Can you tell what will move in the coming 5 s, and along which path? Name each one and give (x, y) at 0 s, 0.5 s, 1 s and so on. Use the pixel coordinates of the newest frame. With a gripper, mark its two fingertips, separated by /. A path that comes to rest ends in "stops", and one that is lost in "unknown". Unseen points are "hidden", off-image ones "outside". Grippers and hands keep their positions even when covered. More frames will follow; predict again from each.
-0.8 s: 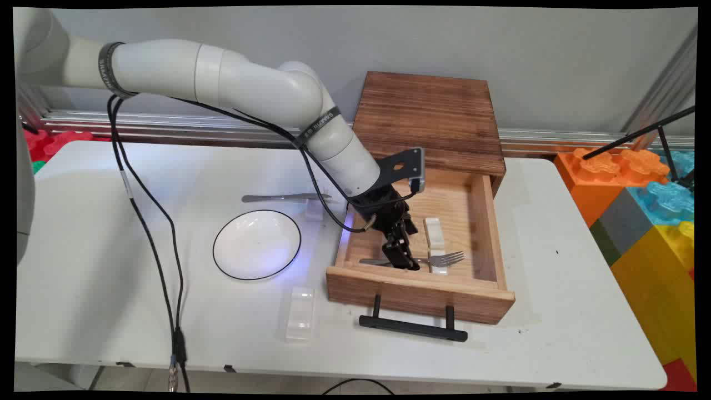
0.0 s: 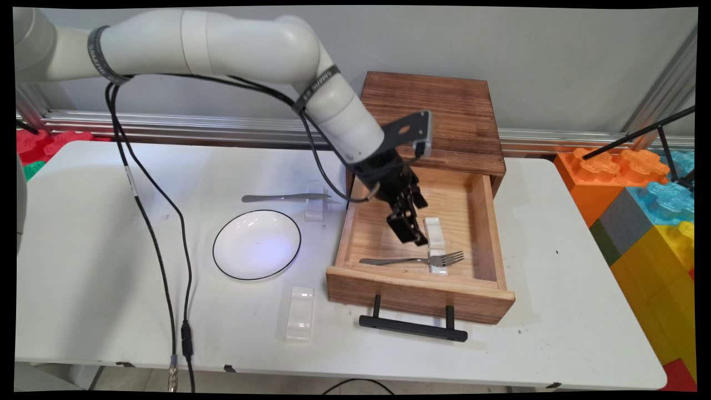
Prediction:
black robot gripper: (423, 243)/(423, 206) (387, 211)/(389, 175) (350, 178)/(355, 144) (314, 148)/(322, 117) (292, 160)/(301, 131) (272, 171)/(281, 146) (272, 185)/(282, 160) (273, 193)/(283, 169) (276, 198)/(285, 175) (280, 202)/(289, 180) (285, 204)/(291, 189)

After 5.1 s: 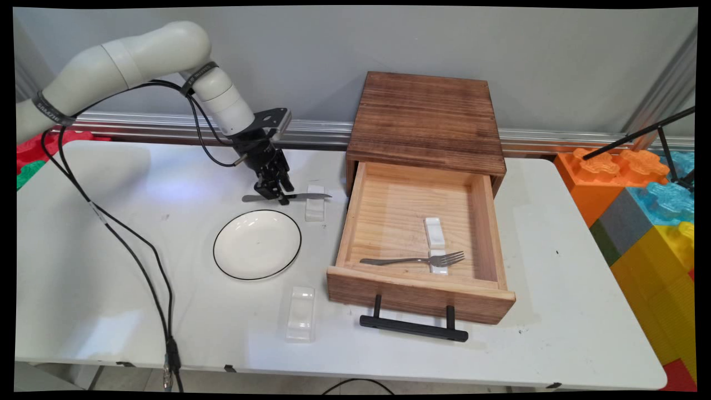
silver table knife: (287, 197) (286, 196) (285, 189) (283, 171) (295, 162) (330, 166) (368, 184) (407, 199) (425, 208) (425, 217) (422, 222)
black robot gripper: (286, 203)/(291, 191) (286, 202)/(289, 193) (284, 194)/(286, 188) (282, 178)/(284, 171) (294, 169)/(297, 162) (329, 175)/(331, 166) (366, 192)/(368, 184) (406, 208)/(407, 199) (423, 217)/(424, 208) (424, 226)/(424, 217) (422, 230)/(422, 221)

